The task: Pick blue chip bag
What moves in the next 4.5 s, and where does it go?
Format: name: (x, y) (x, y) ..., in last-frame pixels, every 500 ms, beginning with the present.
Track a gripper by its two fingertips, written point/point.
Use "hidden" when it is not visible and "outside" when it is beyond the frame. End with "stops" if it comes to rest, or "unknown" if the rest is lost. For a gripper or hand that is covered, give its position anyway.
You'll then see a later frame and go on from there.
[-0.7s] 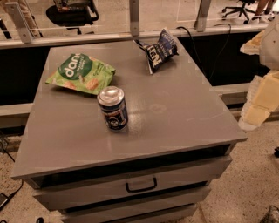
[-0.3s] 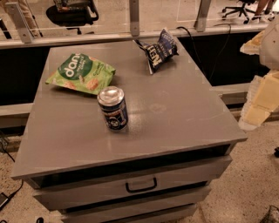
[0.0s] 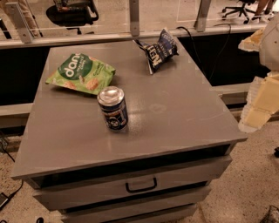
robot gripper: (245, 129)/(239, 46) (243, 127)/(237, 45) (227, 111)/(222, 38) (204, 89)/(202, 30) (188, 77)/(189, 24) (178, 72)/(180, 22) (169, 68)/(172, 26) (161, 65)/(164, 33) (153, 61)/(156, 40) (156, 52)/(157, 40)

